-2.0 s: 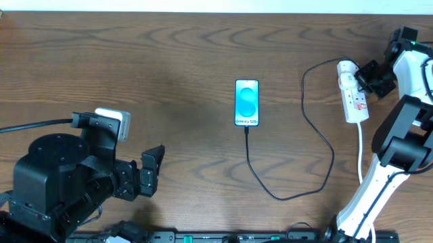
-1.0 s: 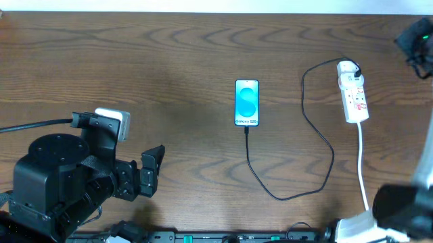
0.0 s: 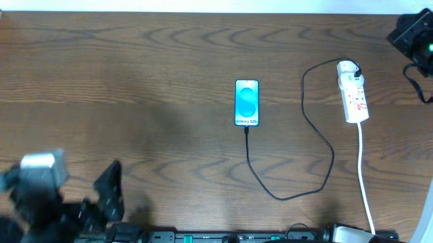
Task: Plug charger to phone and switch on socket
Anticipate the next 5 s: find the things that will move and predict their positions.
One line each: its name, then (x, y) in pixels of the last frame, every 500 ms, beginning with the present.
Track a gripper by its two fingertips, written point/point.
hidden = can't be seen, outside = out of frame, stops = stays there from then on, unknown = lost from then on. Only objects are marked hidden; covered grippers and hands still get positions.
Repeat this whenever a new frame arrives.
robot's left gripper: (63, 166)/(118, 164) outside outside outside outside outside outside (77, 164)/(122, 157) (96, 137)/(135, 134) (105, 140)/(141, 137) (106, 143)/(142, 139)
robot's right gripper: (407, 8)/(407, 8) (388, 8)/(388, 8) (385, 8)/(385, 8) (427, 19)/(428, 19) outside outside outside outside outside stops

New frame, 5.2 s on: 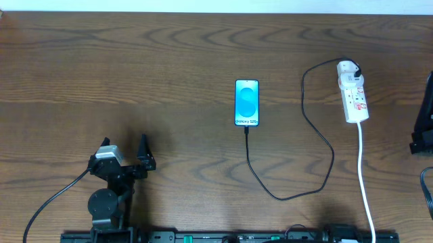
robot's right gripper: outside outside outside outside outside outside (388, 96)/(423, 117) (376, 135)/(422, 154) (336, 127)/(379, 129) (318, 135)/(357, 128) (320, 134)/(356, 133)

